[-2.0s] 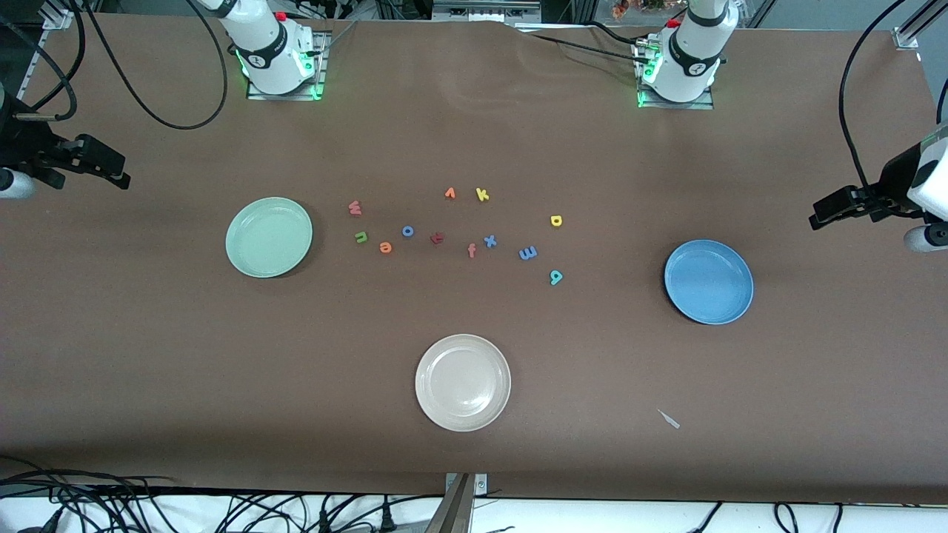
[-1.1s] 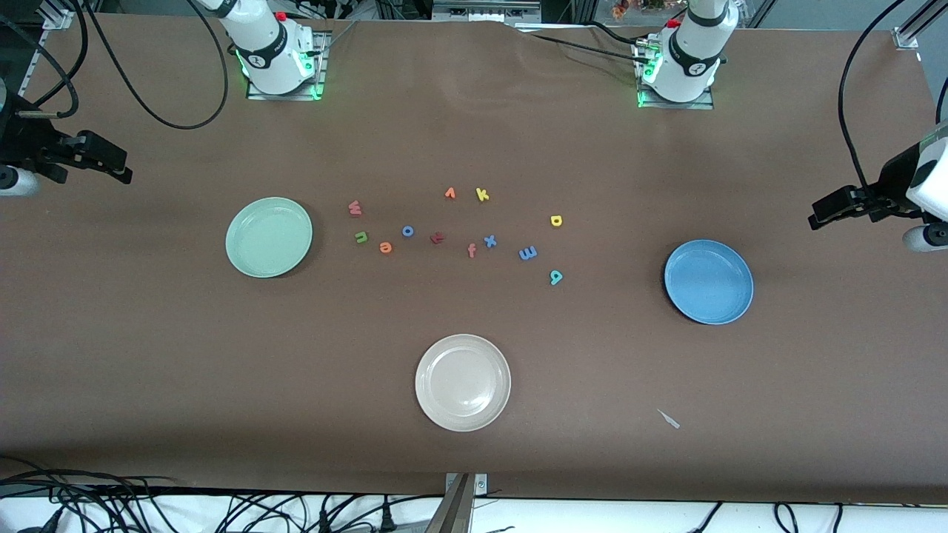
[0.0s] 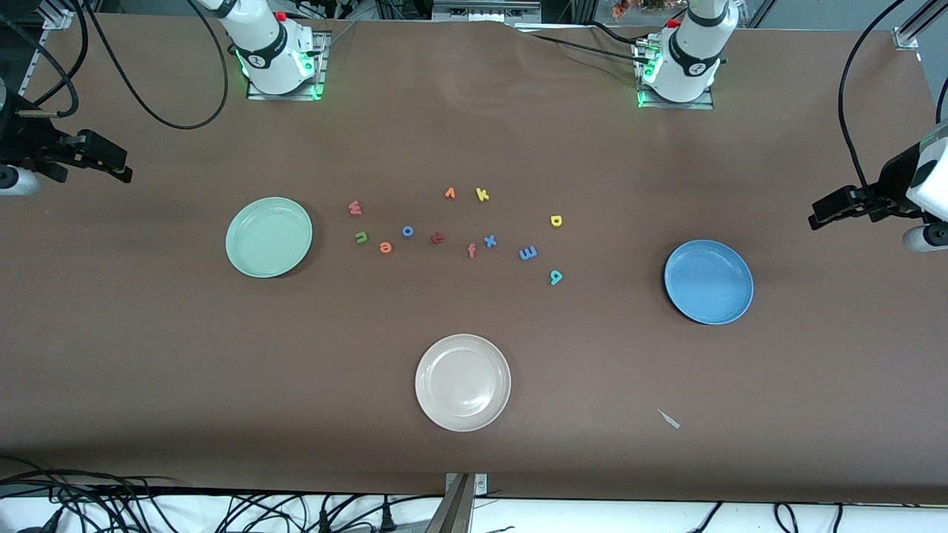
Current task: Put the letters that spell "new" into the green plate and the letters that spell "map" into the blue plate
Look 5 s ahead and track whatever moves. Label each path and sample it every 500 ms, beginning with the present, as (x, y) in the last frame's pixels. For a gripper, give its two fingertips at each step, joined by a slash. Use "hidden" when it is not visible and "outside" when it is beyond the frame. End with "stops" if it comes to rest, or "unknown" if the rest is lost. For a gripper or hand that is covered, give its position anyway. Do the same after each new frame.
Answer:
robot's left gripper: (811, 224)/(866, 217) (811, 224)/(866, 217) (811, 224)/(866, 217) (811, 224)/(866, 217) (811, 224)/(866, 217) (787, 238)/(840, 232) (655, 249)/(701, 252) (578, 247)/(620, 247) (543, 230)/(580, 231) (536, 218)/(570, 219) (545, 218)/(567, 219)
robot's right gripper: (68, 177)/(128, 177) (69, 177)/(128, 177) (69, 177)/(128, 177) (74, 177)/(134, 176) (169, 182)/(222, 174) (270, 217)/(312, 211) (317, 205)/(355, 202) (343, 209)/(369, 204) (353, 210)/(363, 207) (324, 217)/(334, 214) (250, 223)/(261, 219)

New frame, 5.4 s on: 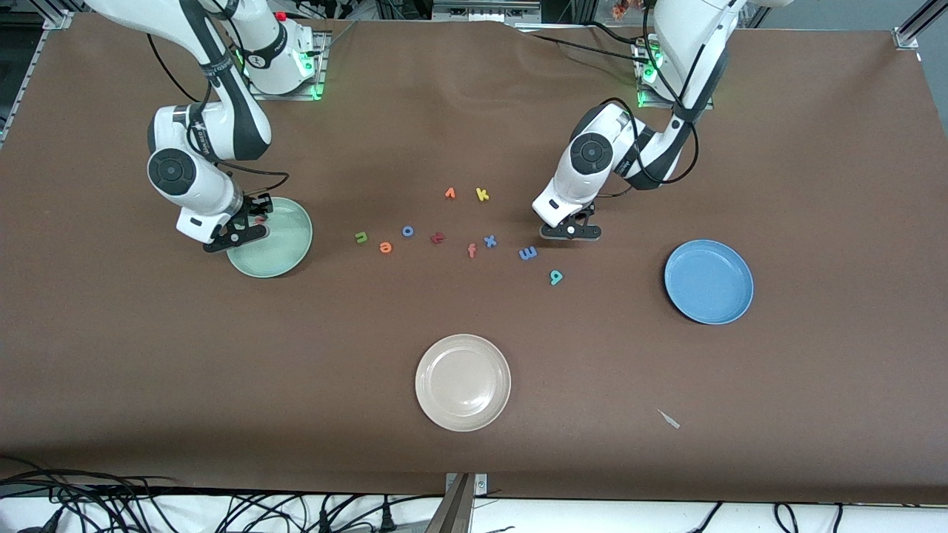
green letter n: (361, 237) (361, 237) (361, 237) (361, 237) hidden hidden hidden hidden hidden hidden (292, 219)
robot's left gripper: (551, 219)/(562, 220) (593, 230)/(605, 232) (681, 256)/(691, 261) (701, 265)/(718, 276) (649, 270)/(687, 284) (580, 274)/(619, 277) (535, 268)/(572, 266) (539, 273)/(572, 269) (544, 272)/(566, 270) (548, 272)/(560, 271) (552, 271)/(561, 271)
robot's right gripper: (242, 223)/(263, 217) (273, 229)/(314, 221) (311, 229)/(349, 240) (338, 225)/(360, 251) (352, 229)/(365, 249) (356, 238)/(361, 246) (304, 239)/(312, 246) (276, 221)/(285, 227) (270, 217)/(297, 234) (315, 227)/(346, 250) (370, 233)/(393, 260)

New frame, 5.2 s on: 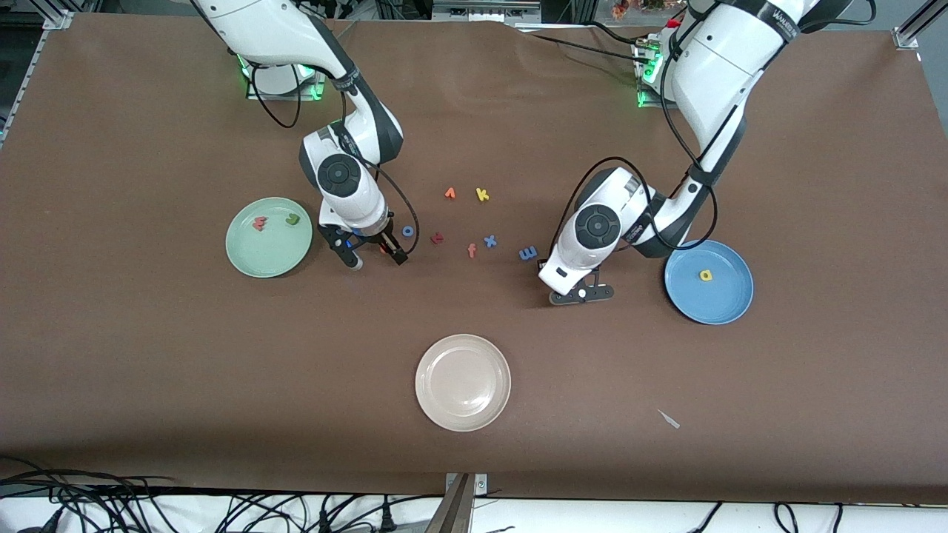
orange letter e: (385, 247) hidden hidden hidden hidden hidden hidden (280, 258) stops
robot's left gripper: (557, 271)/(567, 270) (608, 277)/(618, 278) (683, 284)/(692, 288) (692, 279)/(716, 290) (614, 276)/(654, 280) (540, 262)/(578, 252) (512, 258)/(545, 242) (512, 258)/(539, 245) (518, 258)/(532, 252) (540, 263)/(555, 257) (626, 274)/(643, 274)
robot's right gripper: (378, 234)/(399, 259) (380, 242)/(393, 258) (382, 247)/(389, 255) (321, 252)/(332, 259) (270, 255)/(284, 259) (247, 248)/(286, 258) (218, 251)/(266, 250) (141, 220)/(194, 217) (60, 182)/(116, 180) (67, 183)/(124, 178) (56, 188)/(116, 185)

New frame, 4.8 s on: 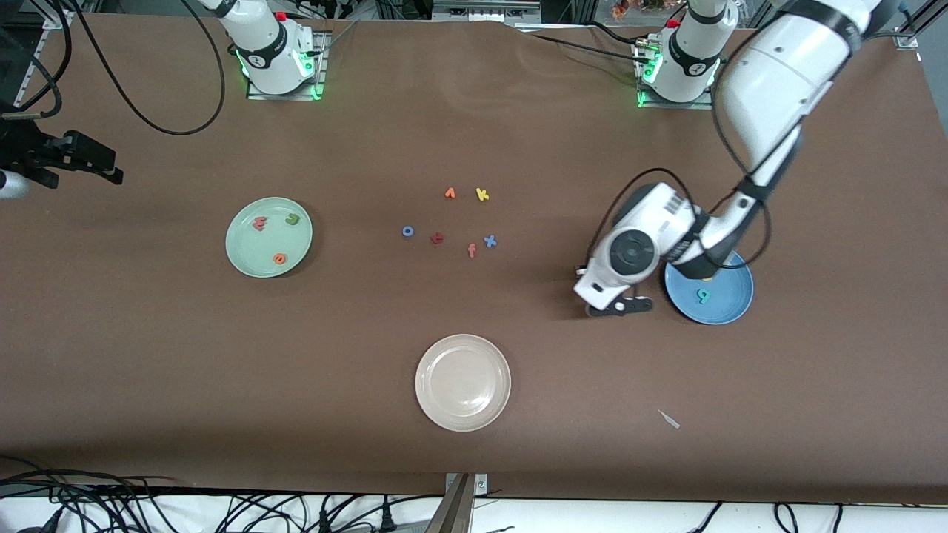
robot's left gripper: (592, 273)/(609, 271) (667, 273)/(684, 277) (703, 272)/(727, 283) (717, 276)/(757, 292) (740, 275)/(784, 289) (788, 259)/(840, 265) (790, 234)/(849, 242) (804, 196)/(865, 203) (798, 172)/(858, 180) stops
robot's right gripper: (60, 183)/(119, 179) (53, 194)/(113, 190) (55, 195)/(114, 195) (71, 189)/(129, 189) (71, 182)/(131, 176) (70, 187)/(129, 184) (70, 188)/(129, 186) (77, 189)/(135, 186) (77, 195)/(137, 192) (76, 194)/(136, 191) (53, 187)/(111, 187)

